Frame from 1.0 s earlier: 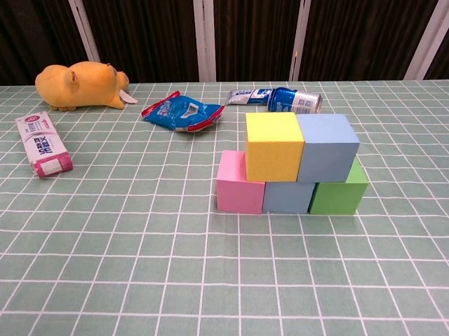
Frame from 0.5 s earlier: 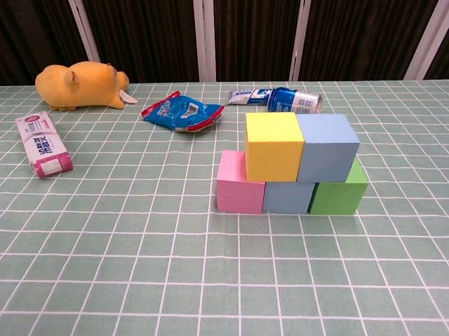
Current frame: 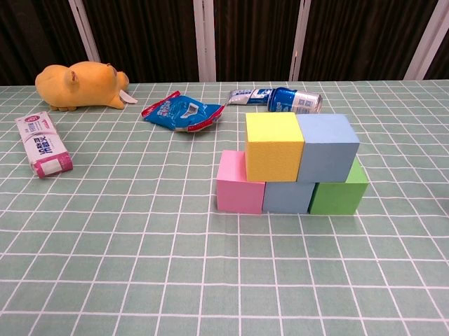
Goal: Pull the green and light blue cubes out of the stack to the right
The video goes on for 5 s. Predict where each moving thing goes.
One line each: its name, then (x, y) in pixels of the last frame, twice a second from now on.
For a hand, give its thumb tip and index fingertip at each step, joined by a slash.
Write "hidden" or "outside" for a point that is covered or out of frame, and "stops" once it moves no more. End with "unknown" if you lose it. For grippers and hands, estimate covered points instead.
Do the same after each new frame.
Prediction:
green cube: (337, 184) (337, 184) (337, 184) (337, 184) (342, 168) (402, 131) (424, 141) (422, 168) stops
light blue cube: (326, 148) (326, 148) (326, 148) (326, 148) (322, 129) (301, 135) (300, 142) (319, 151) (317, 152) (317, 152) (311, 151)
five-fingered robot hand: outside (408, 215)/(403, 146) (365, 214)/(367, 149) (338, 204)/(349, 150) (339, 183)/(351, 136) (394, 144)/(414, 102) (420, 153)/(436, 114) (430, 169)/(437, 105) (426, 222)/(414, 144) (361, 234)/(360, 164) (326, 207)/(335, 147)

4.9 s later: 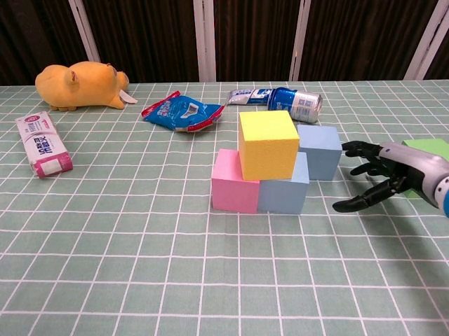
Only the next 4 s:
green cube: (422, 168) (422, 168) (422, 168) (422, 168) (422, 168) (422, 168) (422, 168) (421, 166) (417, 161)
light blue cube: (283, 183) (283, 183) (284, 180) (295, 160) (357, 129) (411, 121) (436, 157) (432, 210) (430, 220)
light blue cube: (317, 152) (288, 150) hidden (269, 138) stops
yellow cube: (268, 145) (268, 145) (267, 139) (259, 125) (238, 135) (224, 145) stops
five-fingered robot hand: (333, 207)/(342, 146) (295, 209)/(308, 148) (275, 193)/(292, 146) (282, 167)/(305, 130) (343, 135)/(372, 102) (400, 127)/(427, 92) (438, 168)/(446, 126) (434, 214)/(423, 151) outside

